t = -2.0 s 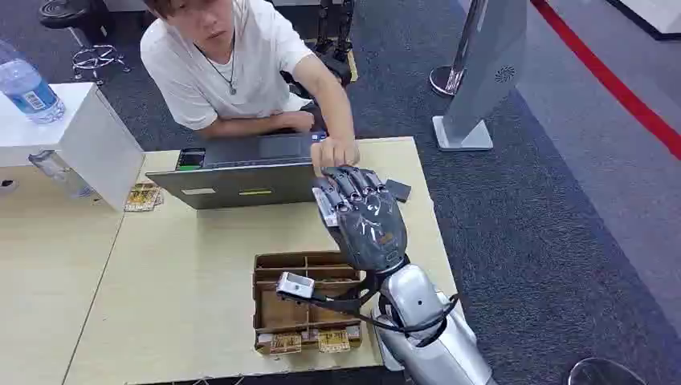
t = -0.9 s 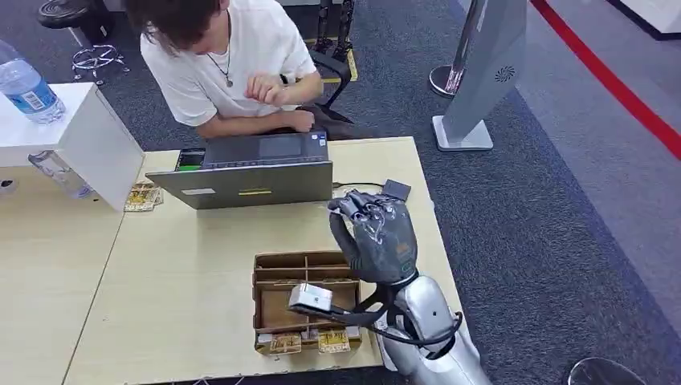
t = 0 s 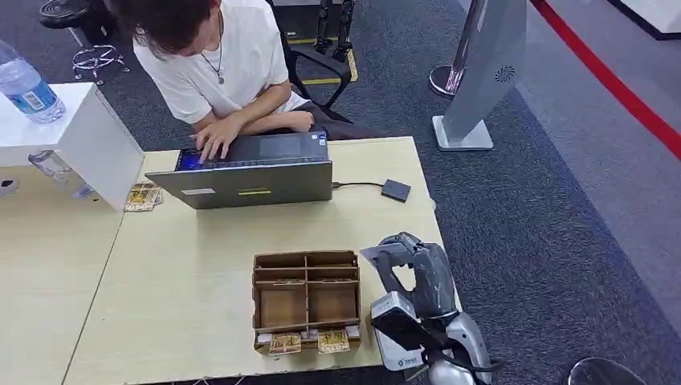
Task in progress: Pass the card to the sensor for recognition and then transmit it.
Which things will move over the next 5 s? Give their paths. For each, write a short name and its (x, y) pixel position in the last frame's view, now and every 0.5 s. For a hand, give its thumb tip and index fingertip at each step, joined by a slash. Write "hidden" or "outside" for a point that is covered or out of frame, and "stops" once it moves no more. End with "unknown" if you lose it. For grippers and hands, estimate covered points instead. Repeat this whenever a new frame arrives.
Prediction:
white ID card: (384, 255) (390, 281) (393, 296) (394, 309) (396, 317) (397, 319) (398, 321) (399, 321) (402, 316) (406, 312) (422, 290)
robot hand: (382, 258)/(376, 249) (392, 282)/(388, 272) (392, 297)/(391, 285) (393, 308)/(392, 296) (398, 316)/(396, 306) (409, 322)/(408, 313) (404, 327)/(402, 318) (401, 325)/(399, 315) (405, 319)/(402, 309) (409, 313)/(405, 303) (416, 293)/(414, 283)
human hand on the right: (193, 137)/(201, 162) (193, 132)/(198, 153) (192, 135)/(200, 158) (195, 135)/(200, 158) (197, 133)/(203, 153) (202, 132)/(204, 145) (220, 120)/(218, 132) (262, 116)/(276, 131) (259, 117)/(274, 131) (256, 118)/(273, 132) (251, 125)/(264, 135)

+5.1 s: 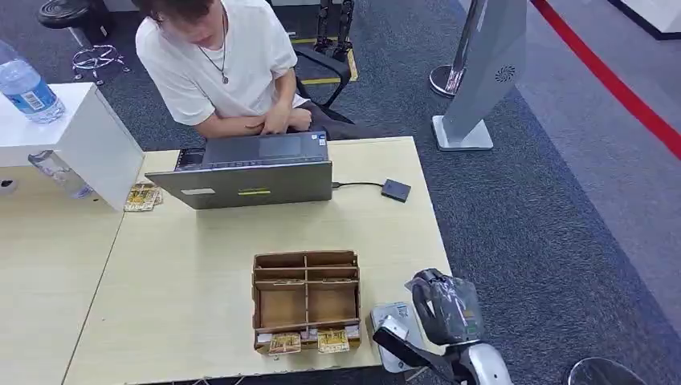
white ID card: (426, 285) (418, 254) (407, 224) (390, 204) (356, 178) (298, 124) (246, 139) (236, 142) (236, 143) stops
robot hand: (417, 288)/(416, 279) (410, 258)/(411, 248) (399, 229)/(401, 218) (382, 210)/(383, 198) (365, 216)/(373, 185) (352, 236)/(376, 167) (367, 253)/(408, 185) (363, 280)/(400, 208) (353, 311)/(381, 233) (342, 324)/(359, 249) (344, 318)/(342, 254)
human hand on the right: (250, 127)/(262, 136) (292, 118)/(298, 127) (339, 148)/(359, 153) (358, 196)/(384, 195) (339, 177)/(357, 172) (297, 118)/(304, 121) (242, 128)/(248, 134) (230, 130)/(237, 137) stops

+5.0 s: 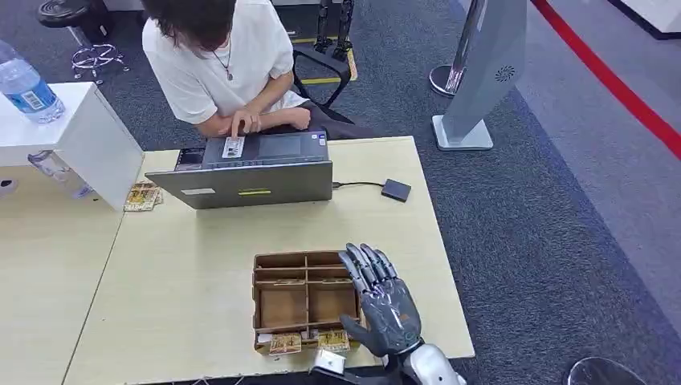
yellow patterned card: (337, 281) (337, 281) (337, 281) (337, 281) (337, 281) (337, 281) (337, 281) (338, 282) (329, 278) (328, 265) (323, 241)
robot hand: (344, 318)/(342, 254) (342, 311)/(338, 254) (339, 305)/(334, 253) (337, 298)/(330, 253) (338, 296)/(332, 260) (339, 294)/(336, 266) (340, 291)/(340, 272) (339, 287)/(339, 273) (332, 288)/(330, 275) (329, 278)/(329, 266) (323, 254)/(325, 241)
human hand on the right: (227, 131)/(234, 137) (232, 131)/(242, 137) (237, 132)/(250, 136) (243, 132)/(259, 136) (233, 132)/(249, 137) (227, 132)/(243, 137) (229, 132)/(245, 137) (244, 132)/(260, 136) (248, 99)/(259, 118) (281, 105)/(297, 104) (287, 202)/(321, 196)

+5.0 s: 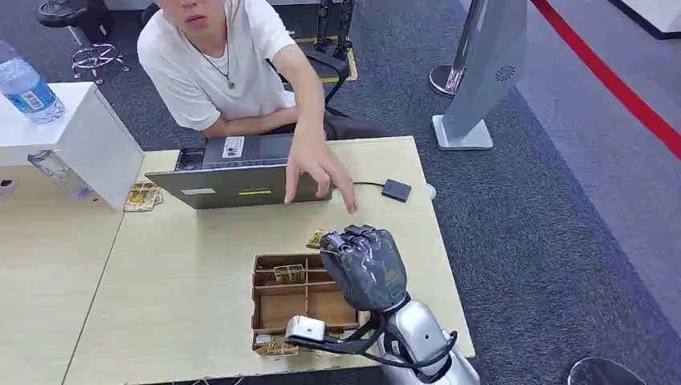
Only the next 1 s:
yellow patterned card: (323, 241) (319, 216) (359, 145)
robot hand: (323, 254)/(325, 241) (320, 228)/(321, 215) (314, 247)/(318, 178)
human hand on the right: (287, 202)/(321, 196) (309, 210)/(334, 208) (350, 143)/(369, 140)

